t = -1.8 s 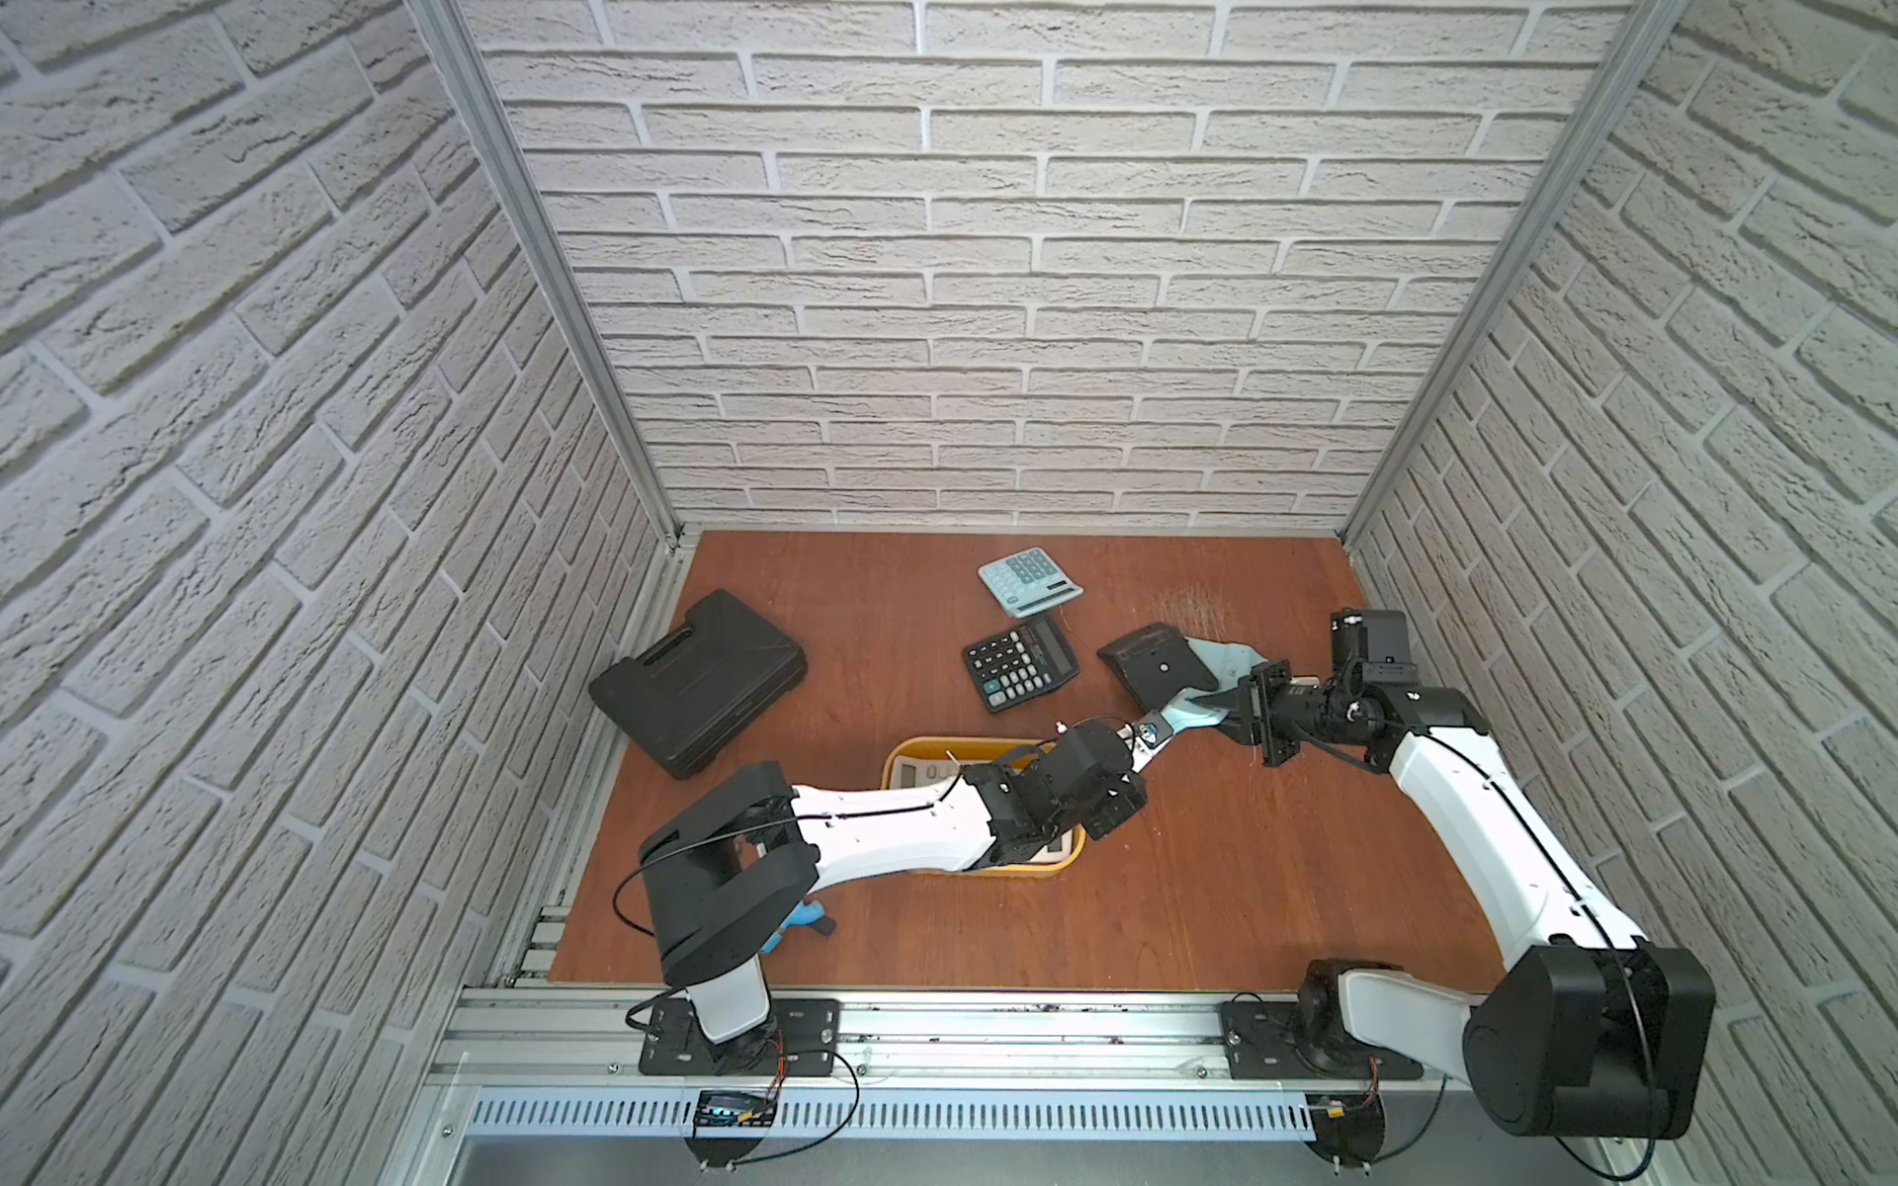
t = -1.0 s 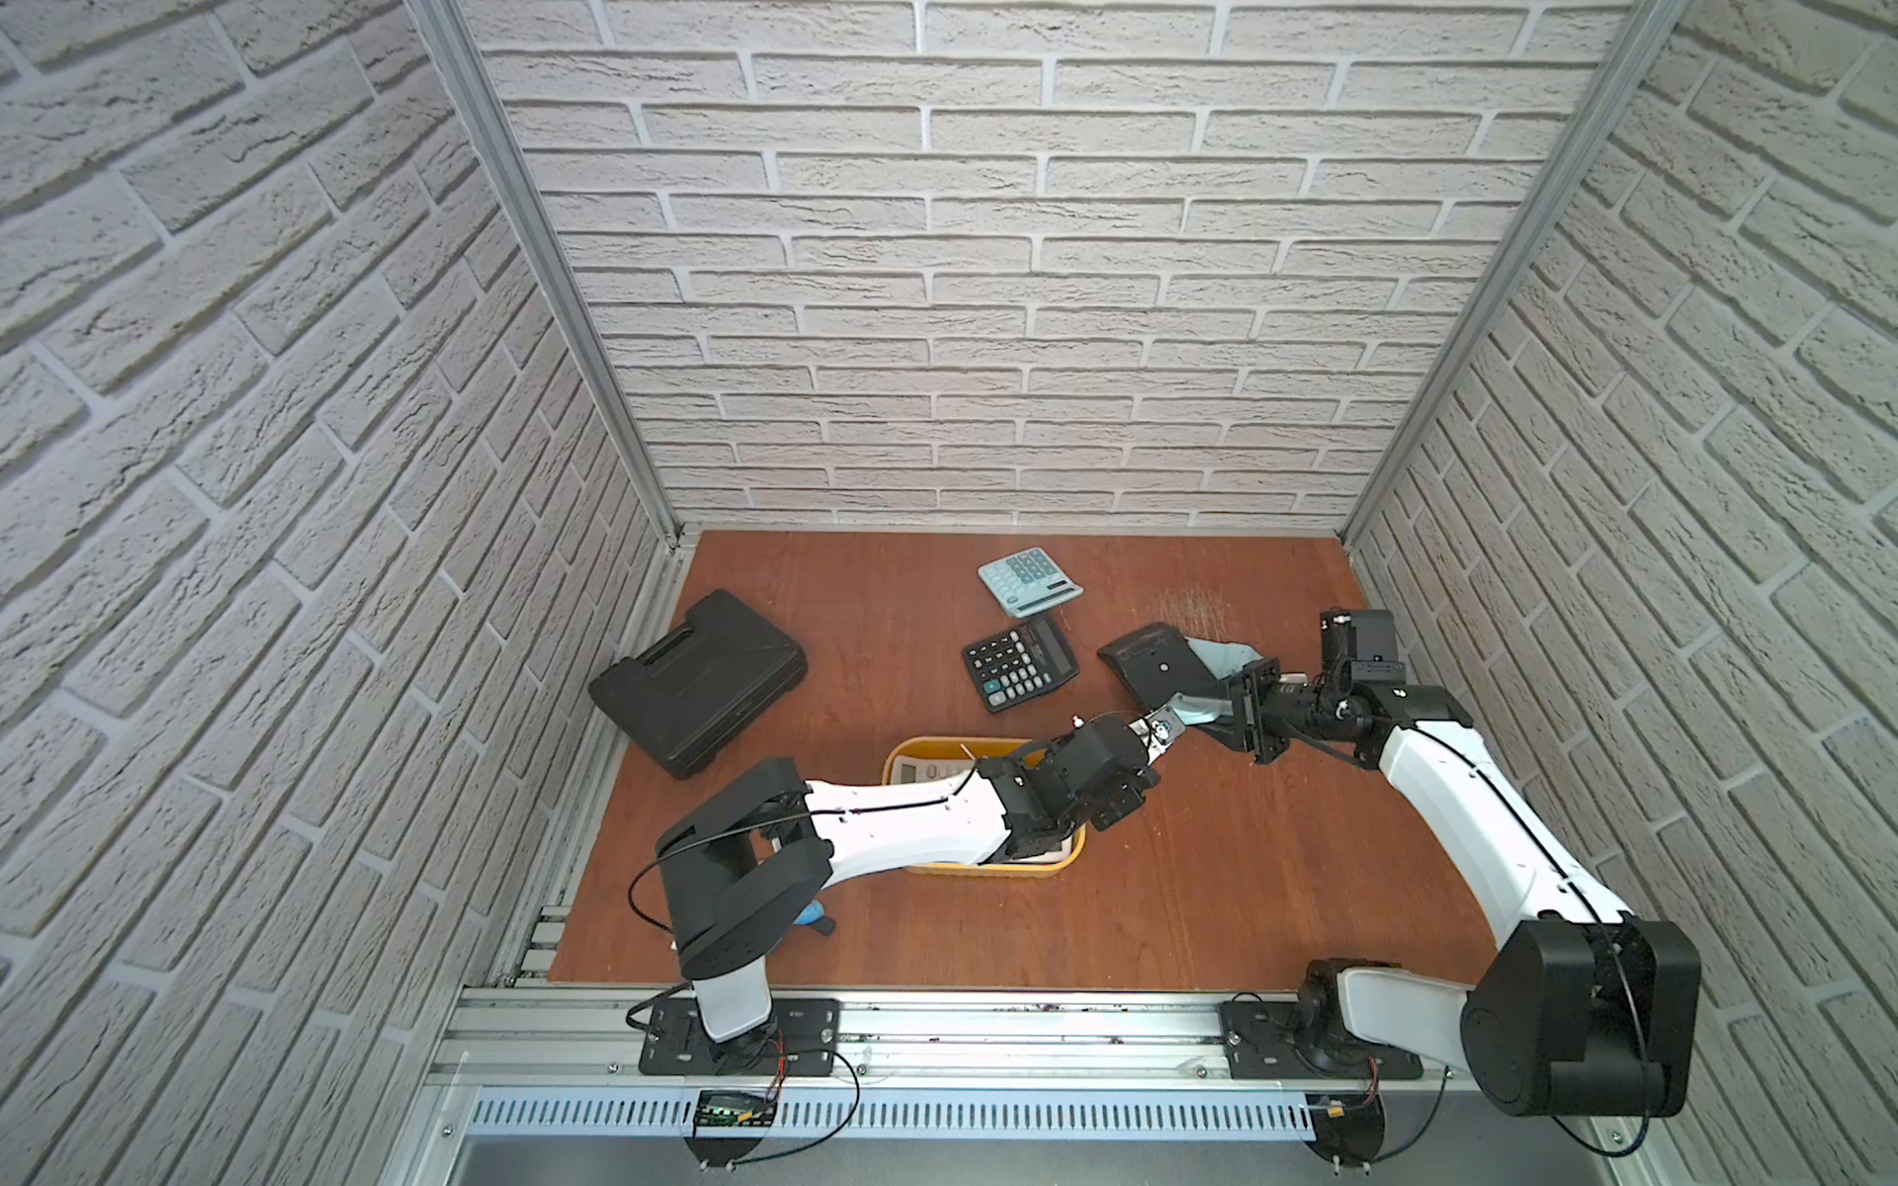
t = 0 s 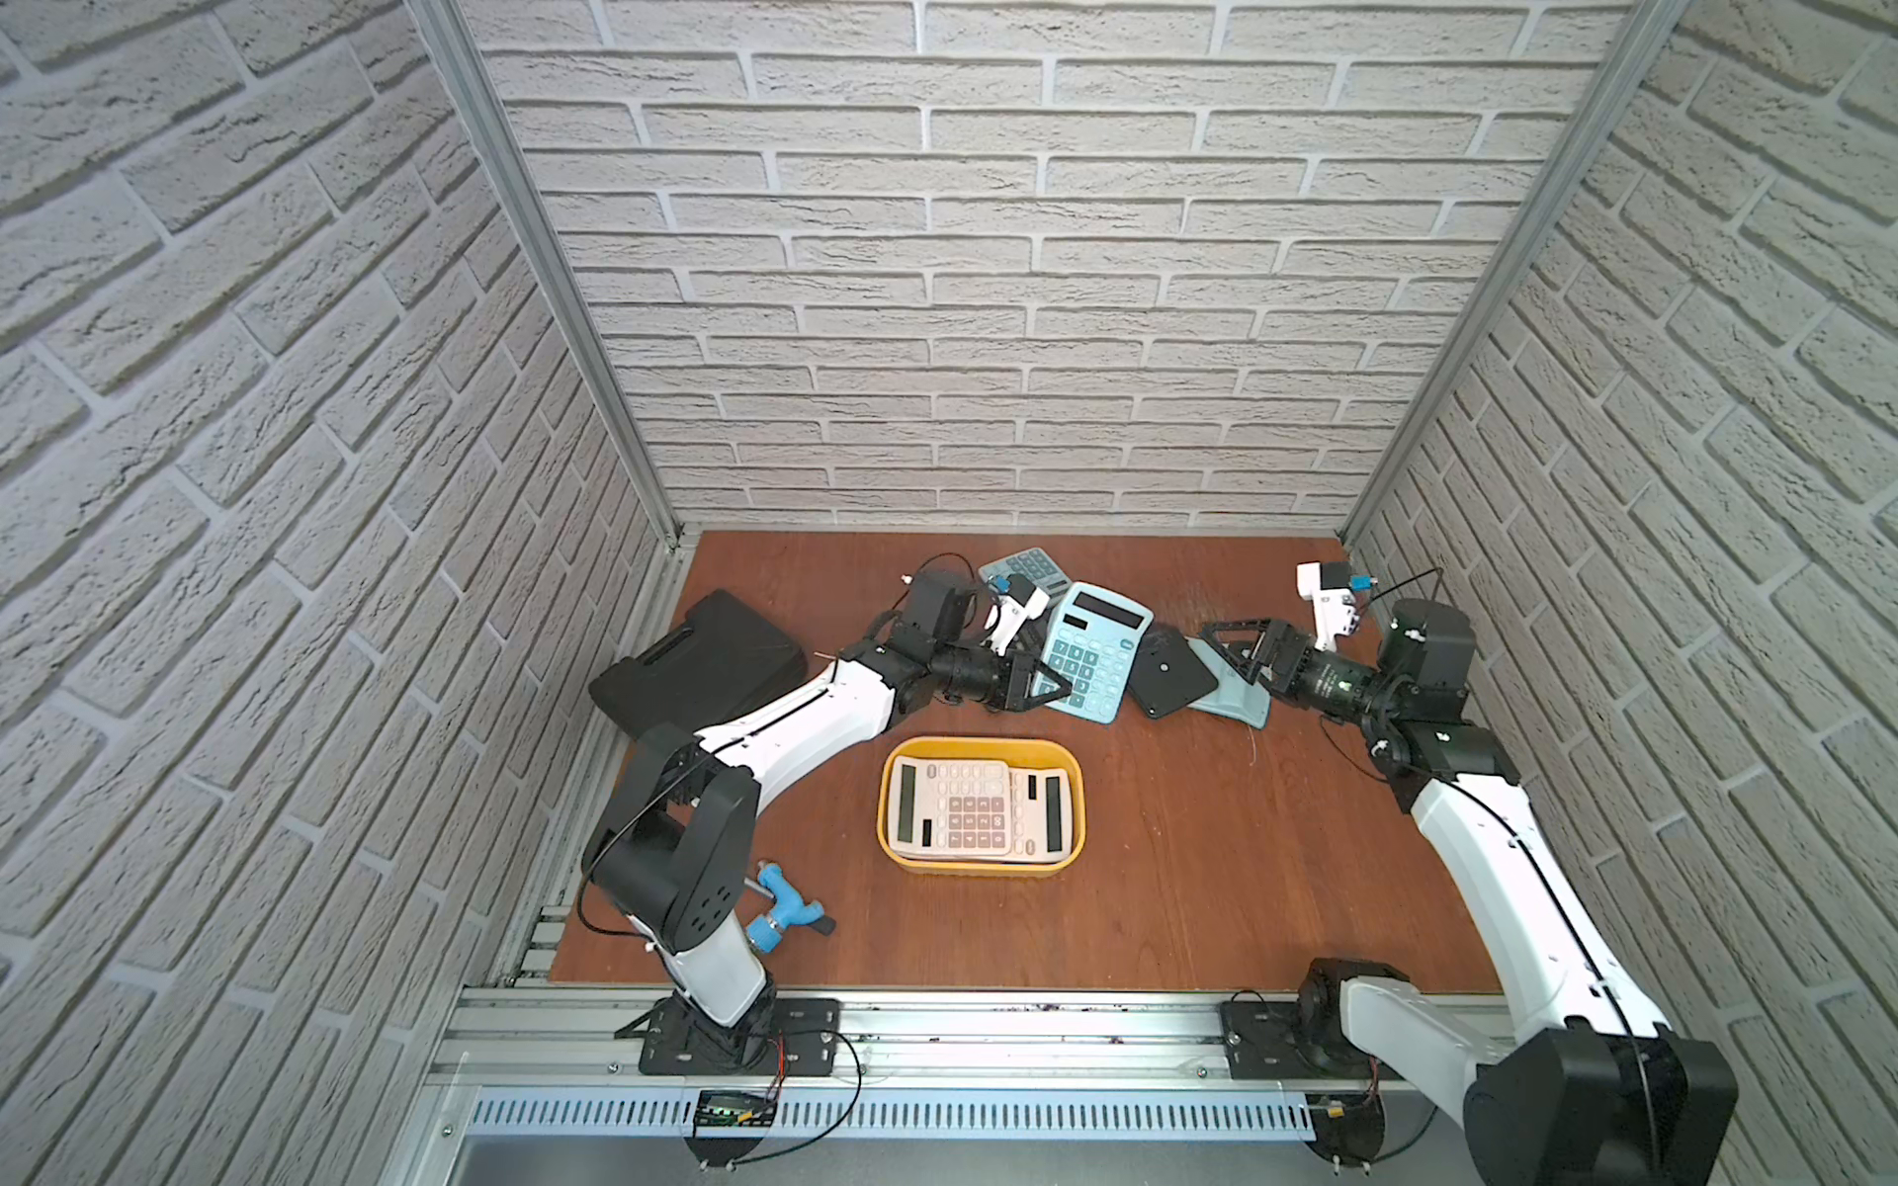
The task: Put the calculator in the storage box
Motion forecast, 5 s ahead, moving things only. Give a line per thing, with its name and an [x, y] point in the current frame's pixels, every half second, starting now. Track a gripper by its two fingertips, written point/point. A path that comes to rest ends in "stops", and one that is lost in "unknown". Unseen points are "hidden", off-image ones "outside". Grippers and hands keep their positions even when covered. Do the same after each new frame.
light blue calculator: [1091, 652] [1100, 667] [1099, 689] [1093, 695] [1080, 712] [1079, 759] [1060, 782] [1028, 780] [1026, 796] stops
robot's left gripper: [1065, 690]/[1072, 692] [1068, 707]/[1072, 706] [1065, 724]/[1068, 723] [1057, 729]/[1060, 727] [1037, 701]/[1045, 693] [935, 672]/[969, 653] [875, 705]/[927, 686] [870, 719]/[923, 700] [873, 715]/[924, 696] [892, 708]/[948, 695] [918, 698]/[977, 688]
robot's right gripper: [1201, 629]/[1228, 648] [1131, 601]/[1147, 609] [1095, 618]/[1102, 619] [1094, 634]/[1099, 632] [1092, 642]/[1094, 641] [1105, 702]/[1109, 703] [1099, 738]/[1105, 740] [1073, 745]/[1079, 748] [1070, 751]/[1090, 763] [1082, 720]/[1135, 744] [1094, 683]/[1144, 700]

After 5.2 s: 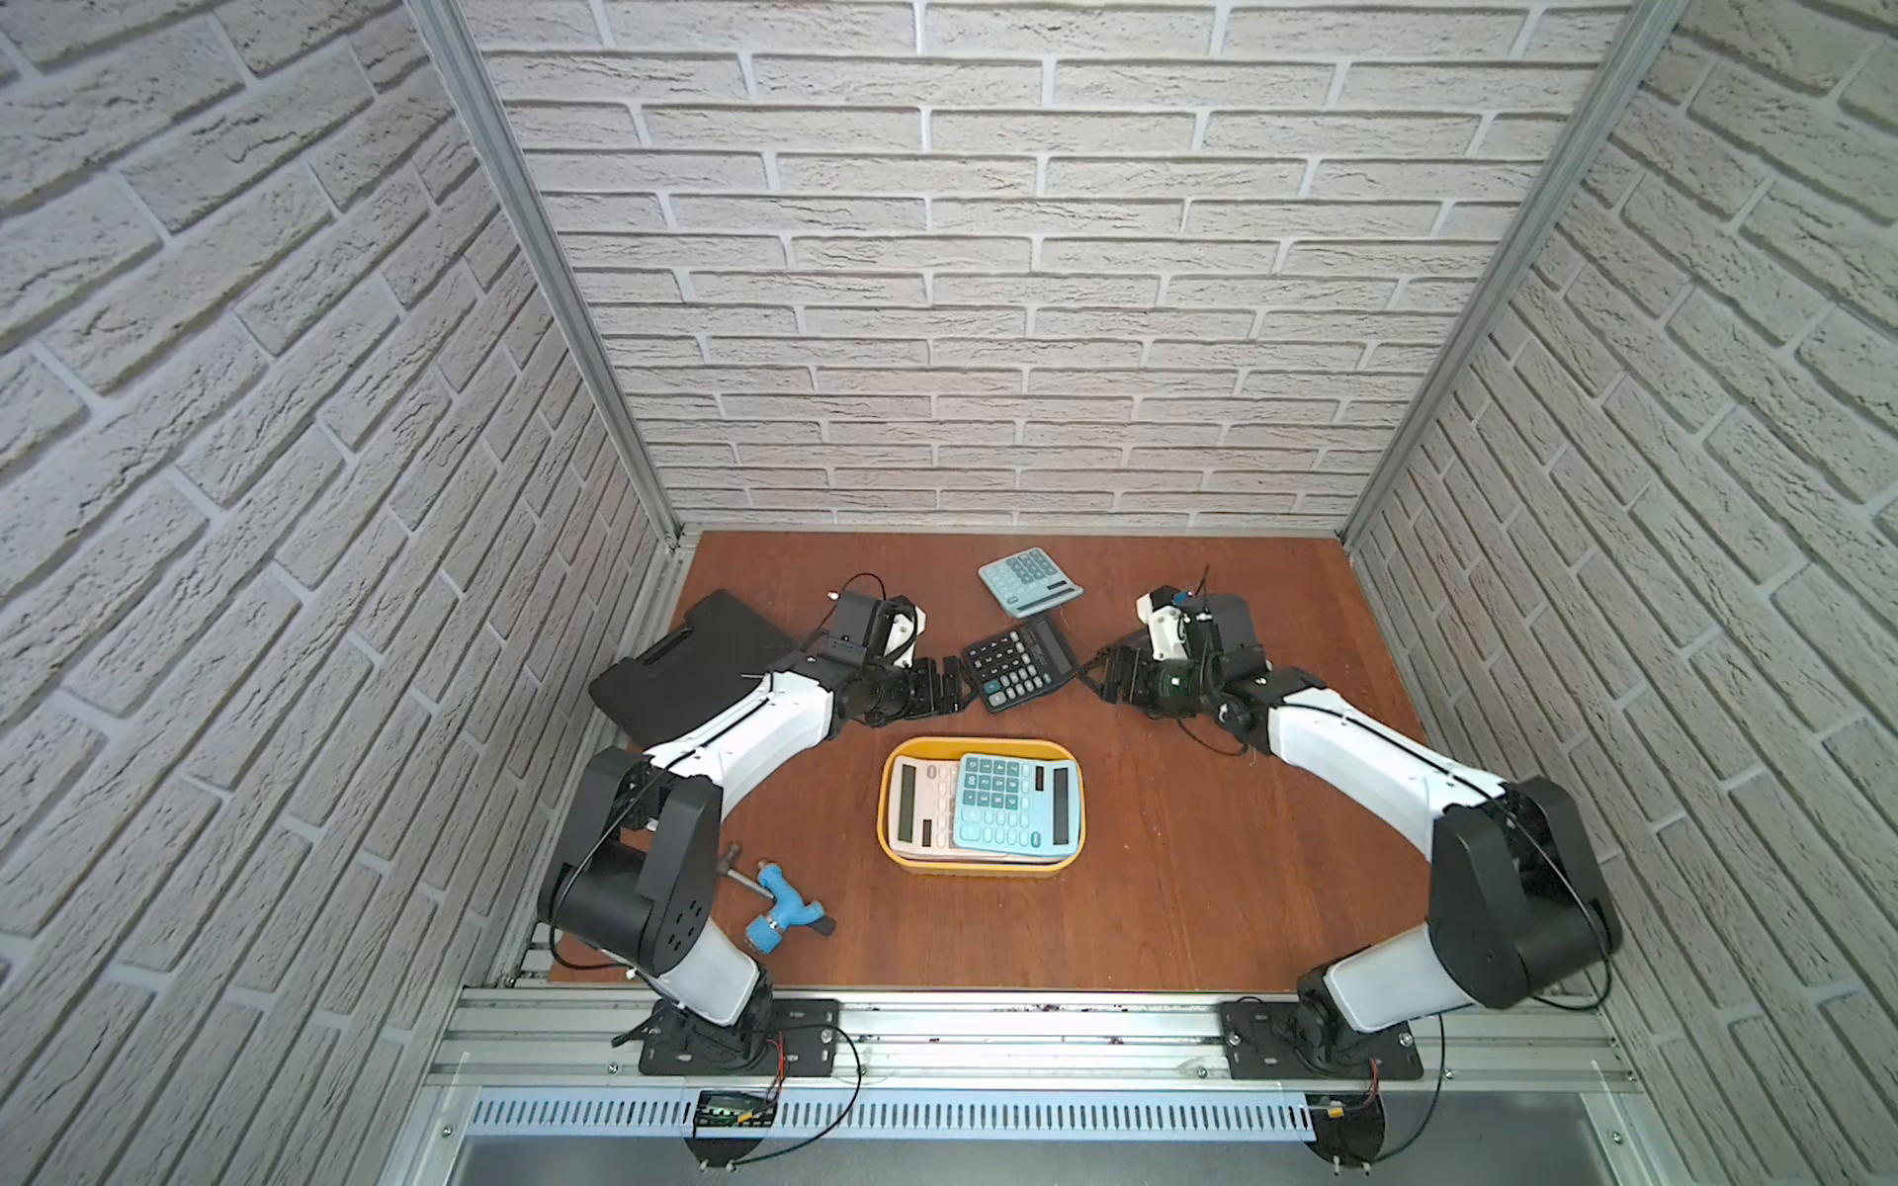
black calculator: [1020, 661] [1020, 661] [1017, 663] [1014, 656] [1014, 643] [1005, 651] [966, 722] [966, 738] [989, 726] [995, 724] [995, 707]
robot's left gripper: [919, 702]/[977, 691] [903, 712]/[959, 696] [902, 715]/[957, 700] [906, 705]/[960, 691] [906, 647]/[963, 639] [935, 589]/[987, 593] [986, 628]/[1009, 631] [1007, 650]/[1016, 654] [1014, 660]/[1017, 662] [1010, 654]/[1012, 655] [970, 646]/[976, 645]
robot's right gripper: [1082, 672]/[1124, 684] [1065, 655]/[1089, 661] [1057, 667]/[1077, 671] [1056, 658]/[1061, 659] [1079, 604]/[1084, 605] [1067, 651]/[1070, 652] [1027, 703]/[1029, 702] [1026, 707]/[1027, 707] [1049, 698]/[1050, 698] [1048, 690]/[1052, 689] [1059, 702]/[1085, 721]

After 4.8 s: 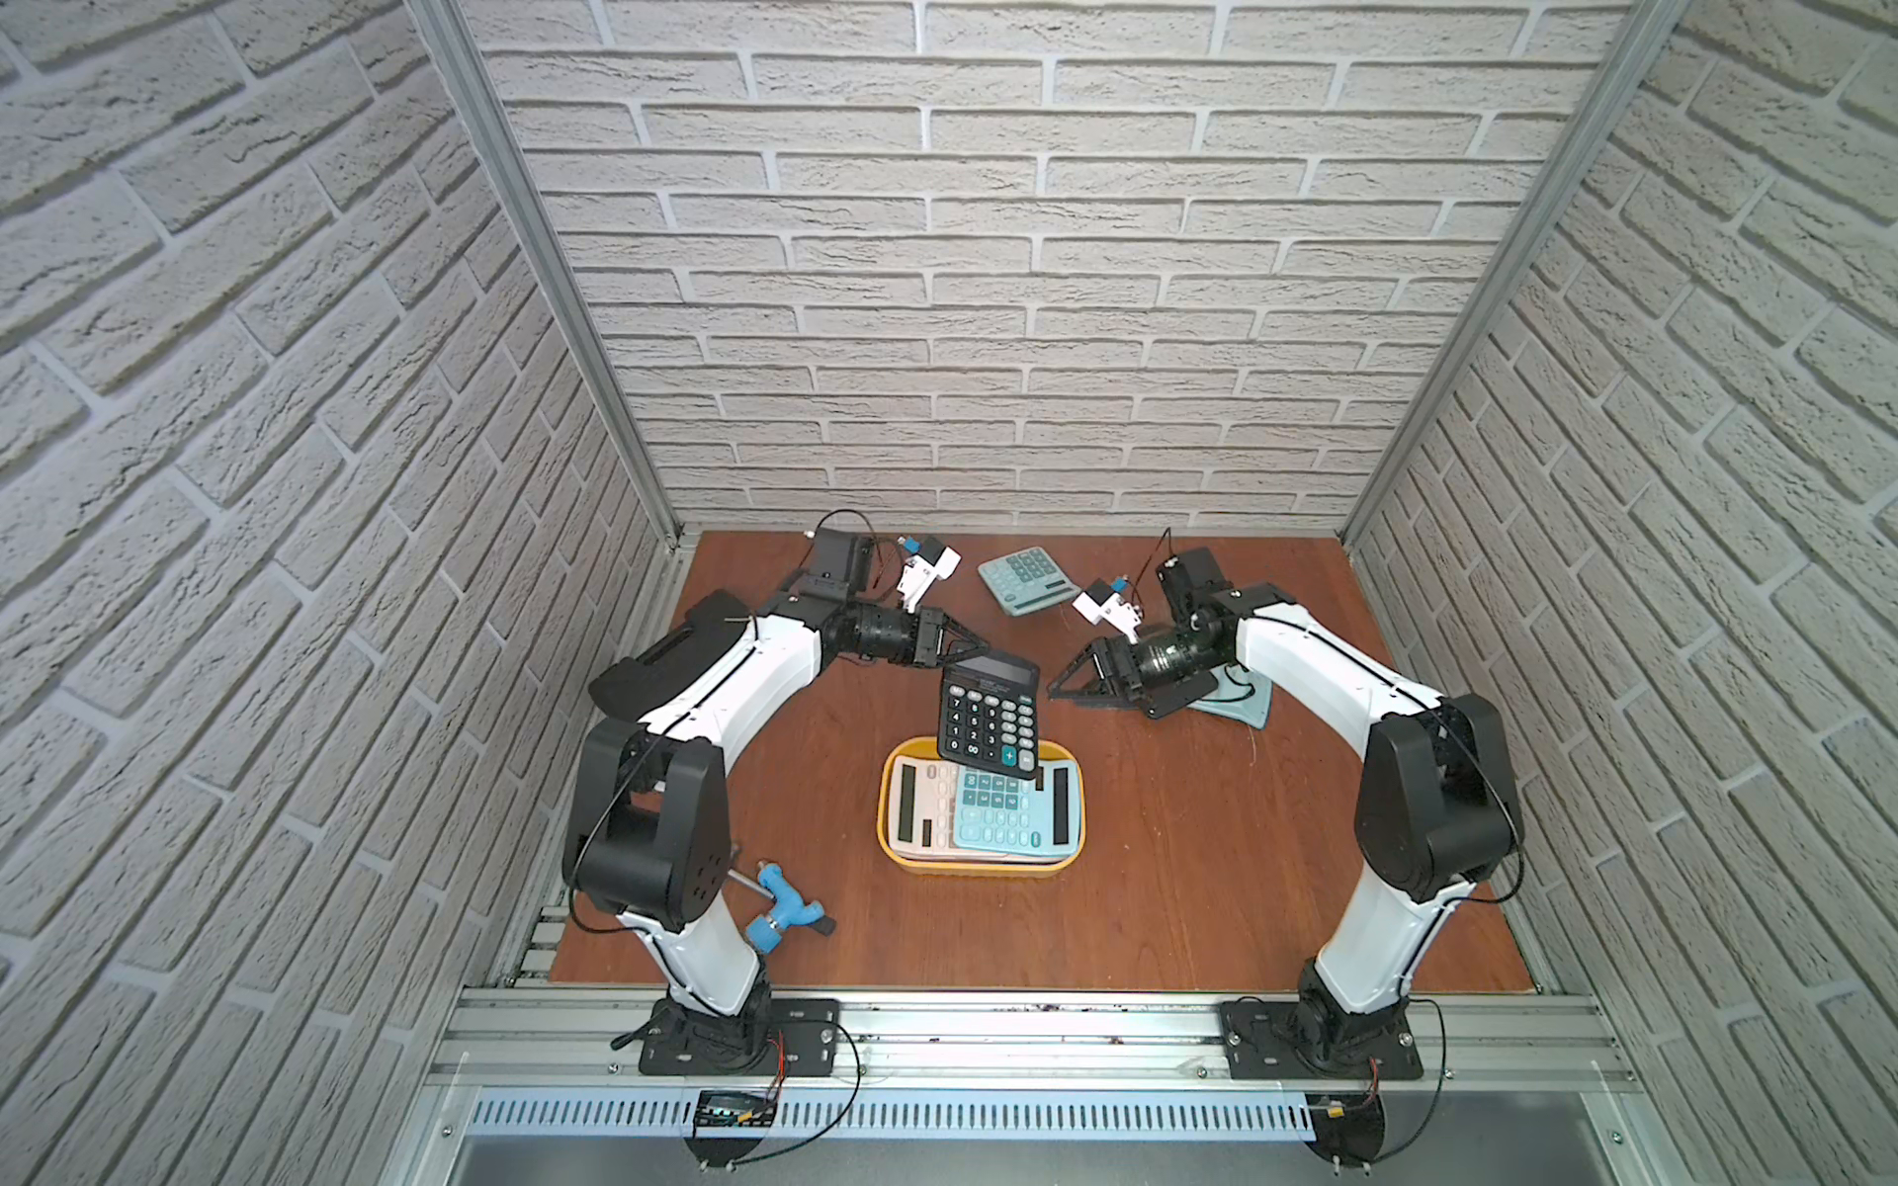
black calculator: [991, 712] [1001, 701] [995, 676] [991, 667] [983, 688] [958, 760] [944, 794] [941, 804] [940, 806] [949, 795] [955, 798]
robot's left gripper: [984, 649]/[989, 649] [968, 642]/[975, 641] [934, 636]/[941, 634] [928, 641]/[934, 639] [889, 649]/[937, 632] [829, 693]/[889, 671] [836, 719]/[895, 697] stops
robot's right gripper: [1052, 691]/[1076, 700] [1054, 690]/[1074, 713] [1037, 677]/[1041, 707] [1012, 690]/[1011, 698] [1013, 702]/[1013, 706] [990, 772]/[992, 777] [979, 803]/[983, 807] [972, 806]/[977, 810] [976, 803]/[980, 806] [980, 792]/[988, 799] [999, 780]/[1037, 784]

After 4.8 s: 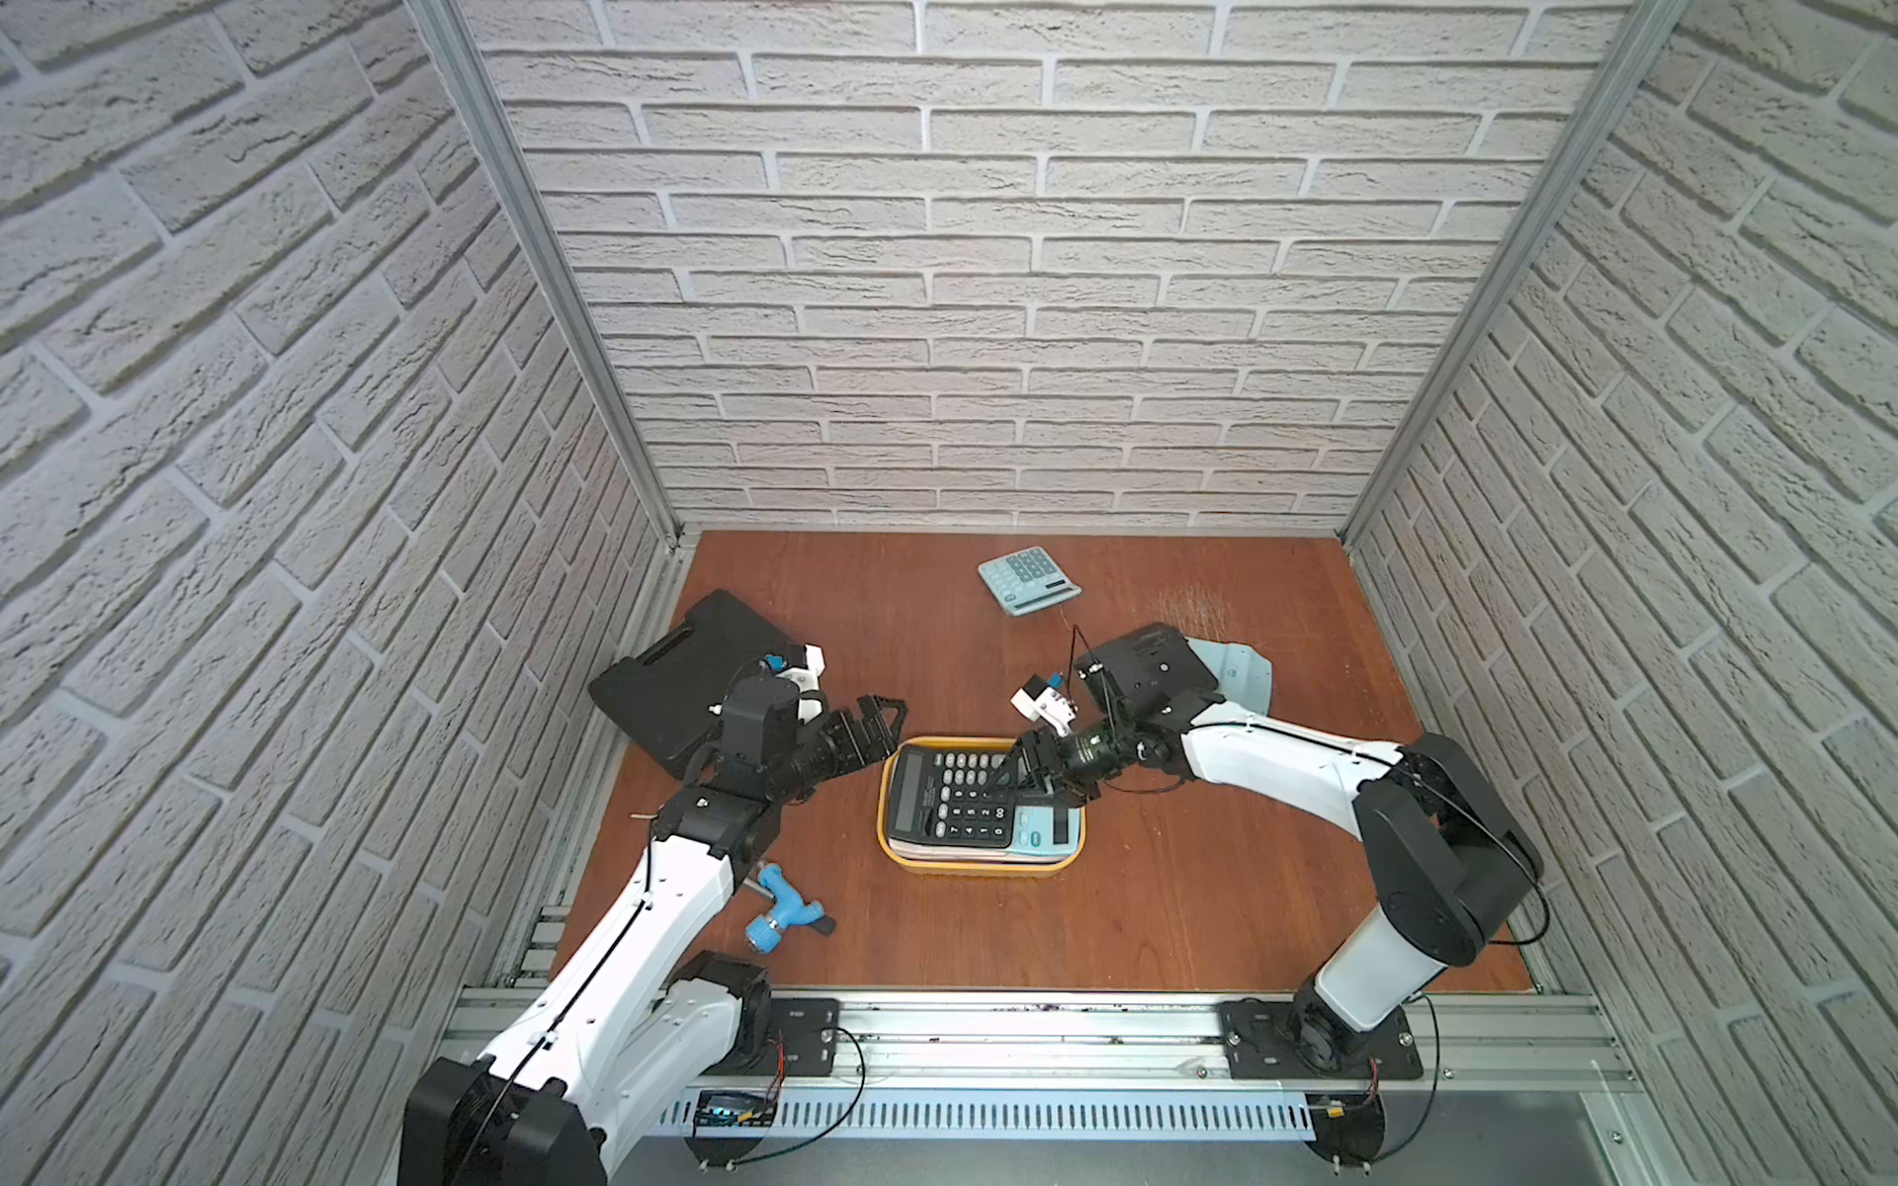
light blue calculator: [1029, 581] [1029, 581] [1029, 581] [1029, 581] [1029, 581] [1026, 580] [1025, 585] [1027, 597] [1039, 657] [1041, 738] [1022, 774]
robot's left gripper: [846, 728]/[903, 708] [850, 732]/[908, 712] [882, 685]/[944, 674] [890, 671]/[949, 658] [853, 710]/[914, 693] [840, 720]/[901, 700] [839, 723]/[899, 702] [834, 719]/[894, 699] [826, 728]/[887, 707] stops
robot's right gripper: [987, 788]/[1013, 799] [1045, 768]/[1100, 765] [1131, 700]/[1186, 716] [1103, 629]/[1135, 658] [1043, 595]/[1064, 620] [1032, 596]/[1044, 615] [1035, 596]/[1038, 601] [1053, 606]/[1056, 612] [1085, 669]/[1089, 673] [1082, 775]/[1087, 779] [1063, 800]/[1068, 803]

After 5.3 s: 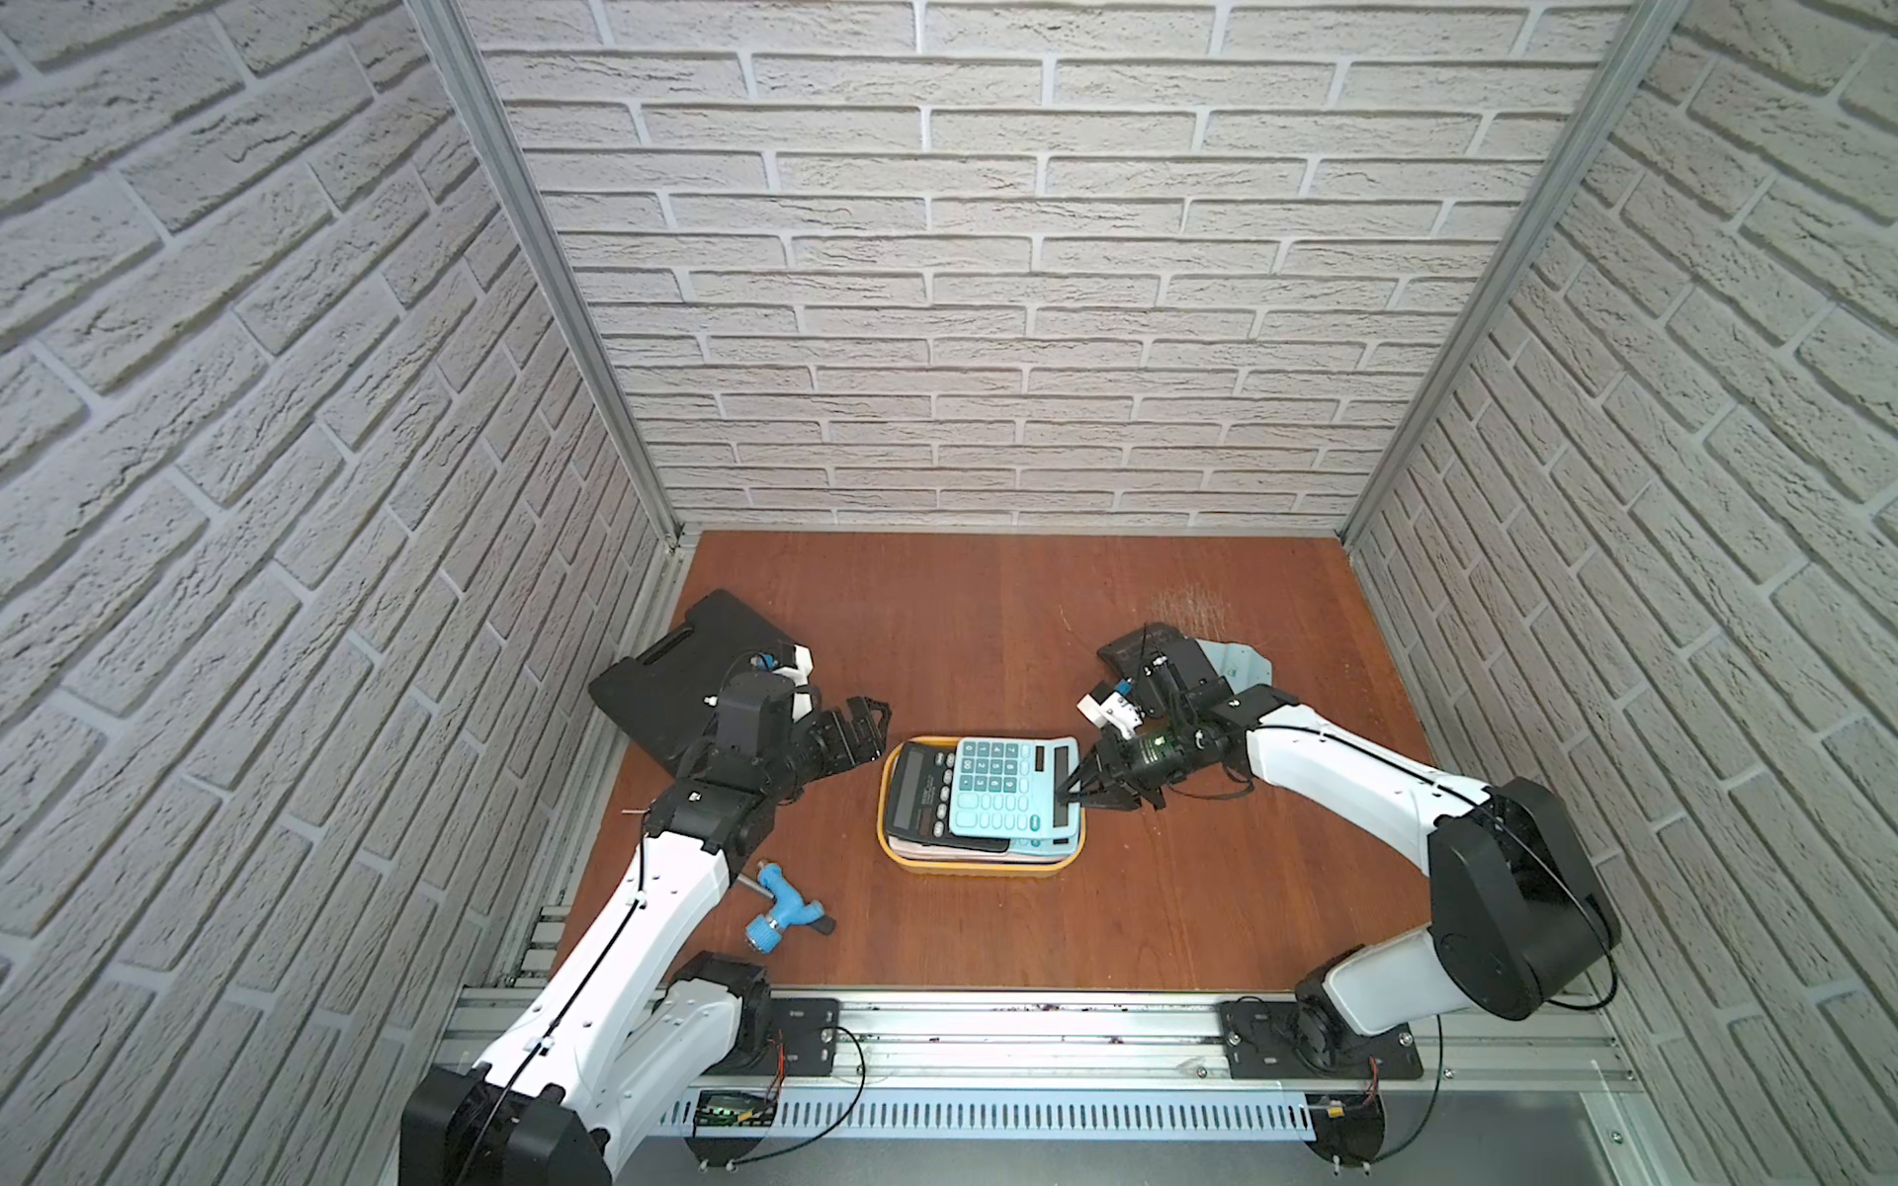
black calculator: [1159, 667] [1159, 667] [1159, 667] [1159, 667] [1159, 667] [1159, 667] [1147, 674] [1133, 683] stops
robot's left gripper: [826, 732]/[888, 712] [826, 732]/[888, 712] [832, 723]/[895, 704] [882, 672]/[949, 665] [957, 645]/[1019, 642] [1033, 644]/[1090, 637] [1063, 650]/[1116, 639] [1086, 671]/[1116, 662] stops
robot's right gripper: [1058, 798]/[1063, 801] [1051, 798]/[1069, 809] [1050, 798]/[1096, 817] [1105, 743]/[1156, 760] [1164, 677]/[1206, 708] [1177, 635]/[1214, 668] [1158, 634]/[1190, 666] [1149, 646]/[1175, 678] [1142, 647]/[1157, 681] [1134, 681]/[1145, 705] [1134, 691]/[1143, 701]

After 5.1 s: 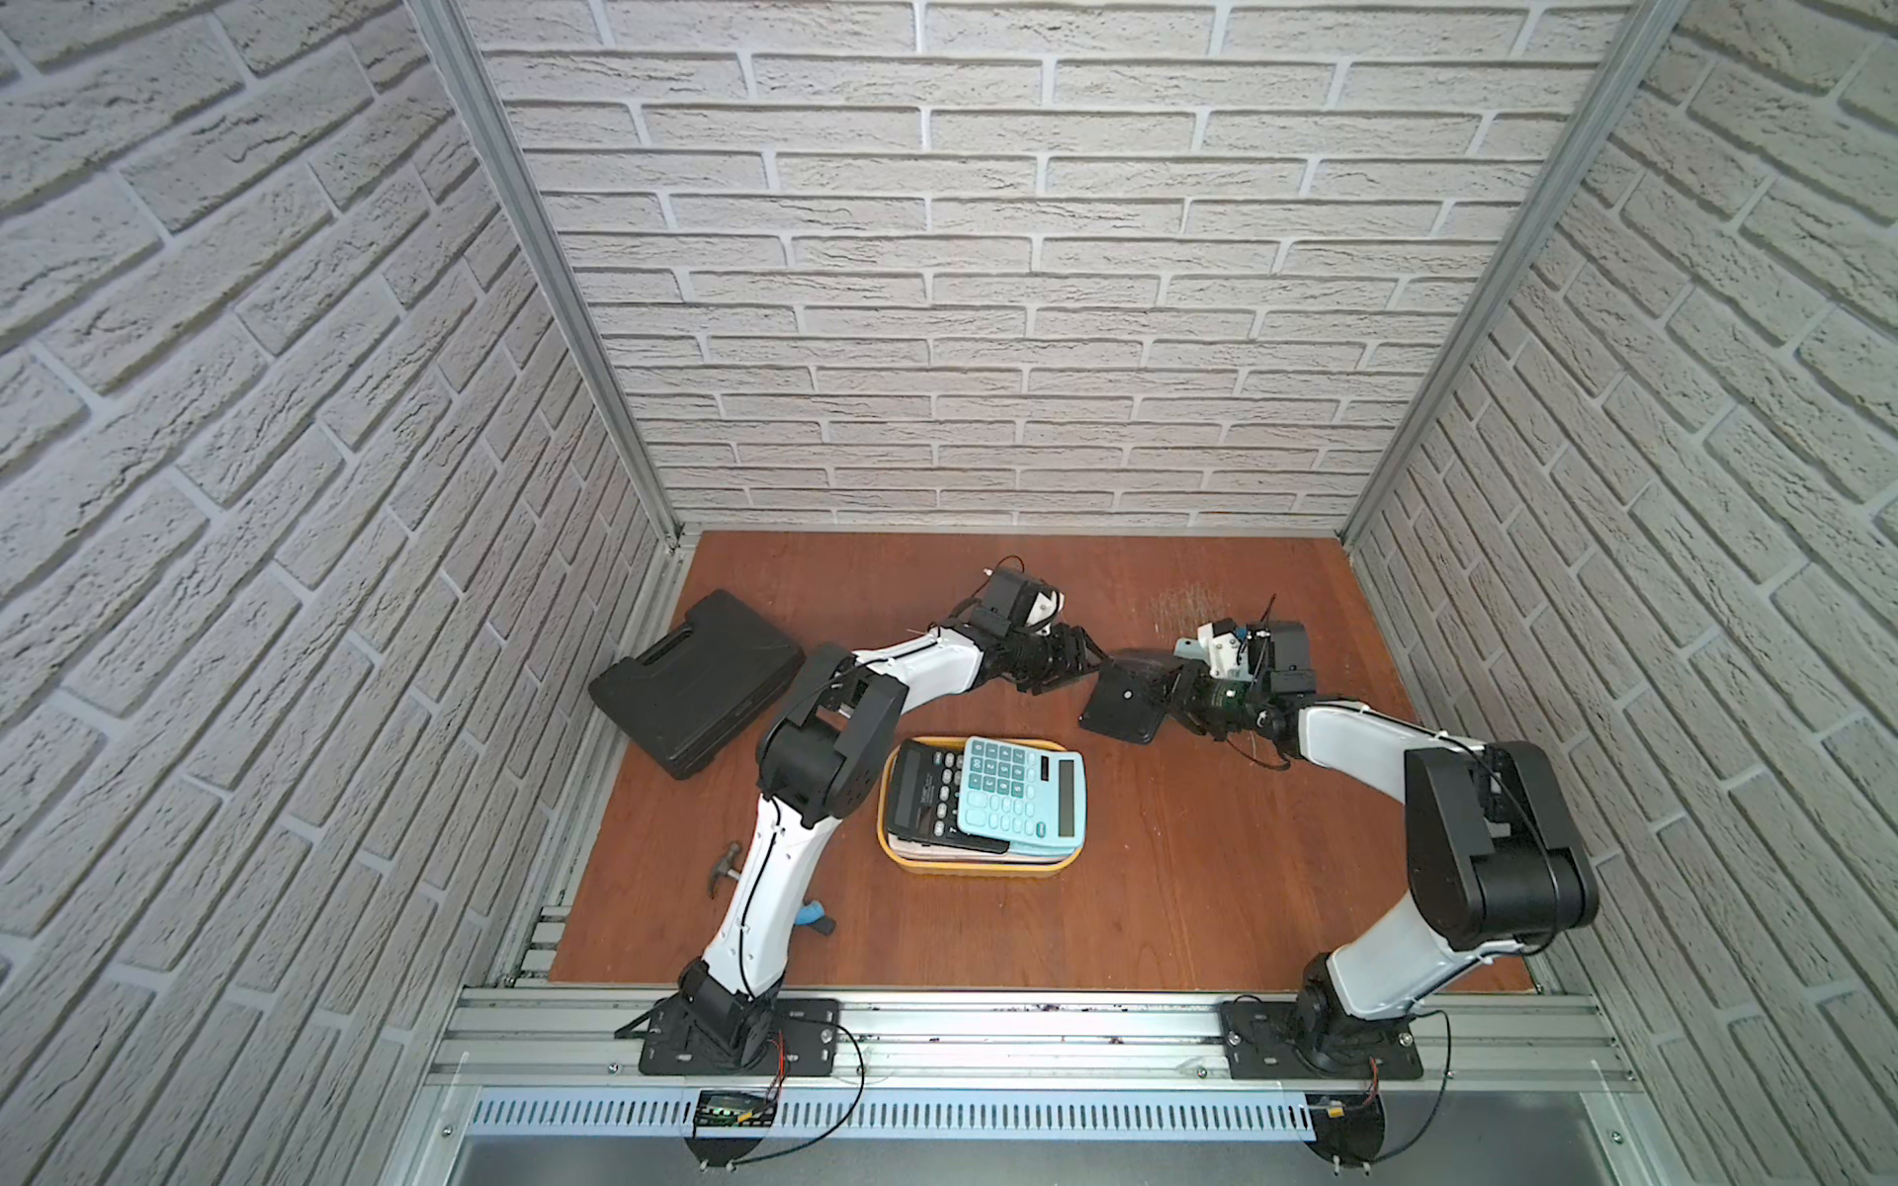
black calculator: [1130, 697] [1148, 664] [1115, 640] [1065, 658] [1050, 635] [999, 621] [949, 608] [955, 697] [960, 749] [960, 773] [958, 780]
robot's left gripper: [1080, 676]/[1111, 662] [1040, 619]/[1090, 599] [997, 609]/[1052, 588] [980, 630]/[1032, 600] [1002, 632]/[1015, 624] [991, 634]/[999, 630] [908, 610]/[917, 606] [905, 697]/[914, 694] [914, 749]/[921, 745] [915, 778]/[922, 774] [901, 782]/[924, 772]
robot's right gripper: [1140, 689]/[1151, 698] [1144, 669]/[1162, 667] [1115, 667]/[1134, 655] [1055, 669]/[1065, 654] [1040, 657]/[1048, 643] [1032, 672]/[1060, 631] [1062, 705]/[1123, 652] [1125, 713]/[1197, 694] [1141, 736]/[1201, 741] stops

